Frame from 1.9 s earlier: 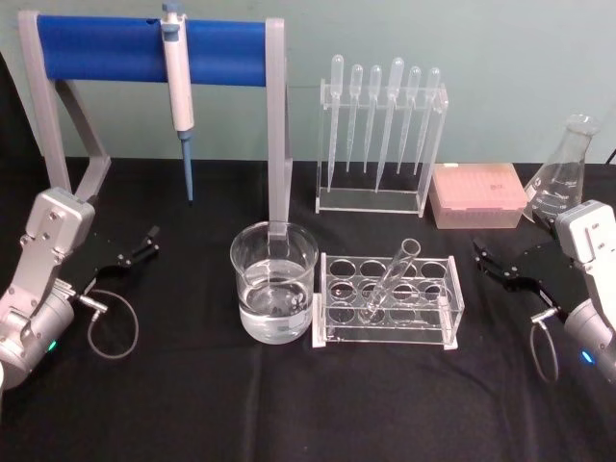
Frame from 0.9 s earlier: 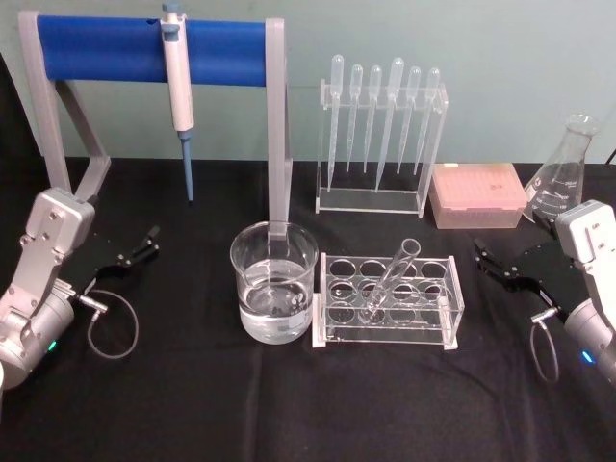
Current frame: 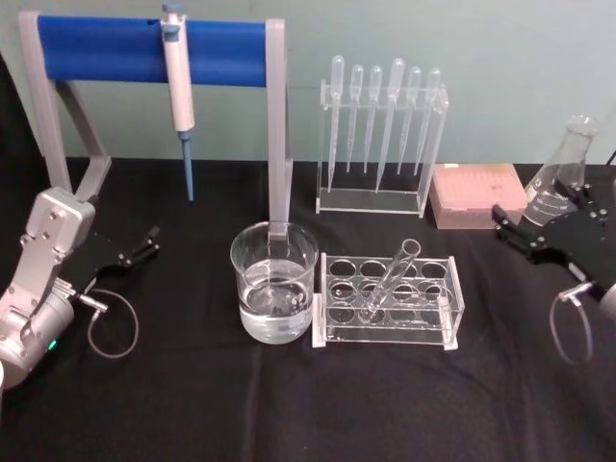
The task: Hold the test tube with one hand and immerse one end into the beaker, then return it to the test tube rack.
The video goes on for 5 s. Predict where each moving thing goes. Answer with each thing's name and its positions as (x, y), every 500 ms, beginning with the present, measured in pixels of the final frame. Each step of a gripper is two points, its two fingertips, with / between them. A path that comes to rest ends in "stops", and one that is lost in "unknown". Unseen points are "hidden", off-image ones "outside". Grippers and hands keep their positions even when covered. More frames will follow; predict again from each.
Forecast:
glass test tube: (388, 283) (388, 283) (388, 283) (388, 283) (388, 283) (388, 283) (388, 283) (388, 282) (391, 271) (402, 245) (414, 219)
robot's right gripper: (497, 215)/(556, 185) (492, 282)/(537, 243) (442, 332)/(476, 278) (396, 304)/(437, 258) (371, 288)/(414, 247) (364, 282)/(407, 243) (372, 273)/(397, 250) (381, 267)/(392, 257) (382, 259)/(393, 248) (396, 223)/(406, 210) (405, 198)/(415, 184)

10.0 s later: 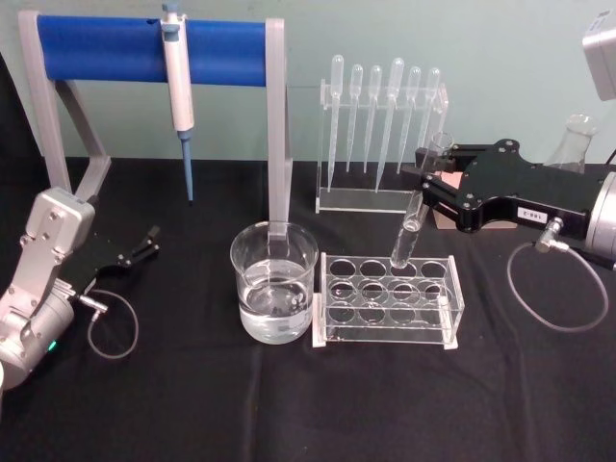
glass test tube: (420, 202) (420, 202) (420, 202) (420, 202) (420, 202) (419, 199) (409, 192) (363, 172) (315, 183) (291, 209) (288, 232)
robot's right gripper: (409, 180)/(420, 166) (409, 180)/(420, 166) (409, 180)/(420, 166) (409, 180)/(420, 166) (409, 180)/(420, 166) (409, 180)/(420, 166) (406, 168)/(416, 154) (349, 148)/(360, 134) (293, 151)/(304, 138) (271, 190)/(281, 177) (269, 216)/(279, 204)

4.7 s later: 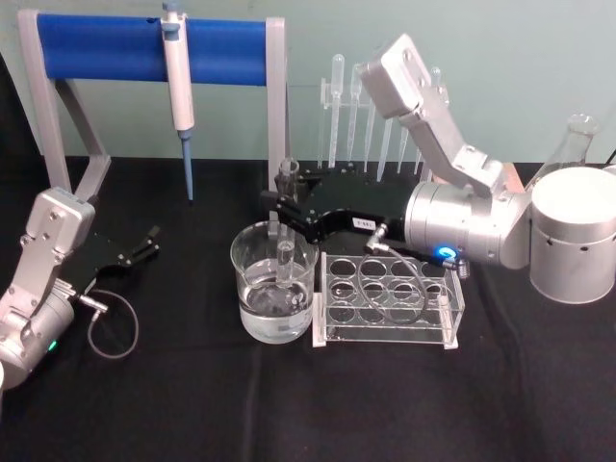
glass test tube: (287, 223) (288, 238) (290, 252) (291, 258) stops
robot's right gripper: (271, 203)/(281, 191) (271, 221)/(281, 209) (274, 239)/(284, 228) stops

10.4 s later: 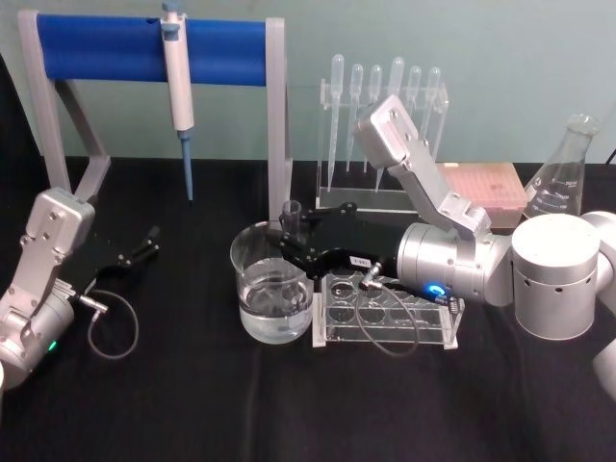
glass test tube: (291, 258) (291, 258) (290, 236) (298, 168) (367, 191) (391, 227) (390, 241) (392, 250) (389, 260) (386, 269) (384, 275)
robot's right gripper: (275, 241)/(285, 229) (275, 241)/(285, 229) (274, 220)/(284, 207) (283, 146)/(294, 132) (361, 157)/(372, 143) (379, 209)/(390, 196) (378, 218)/(389, 206) (380, 234)/(391, 222) (377, 248)/(387, 236) (374, 253)/(384, 242) (373, 253)/(386, 239)

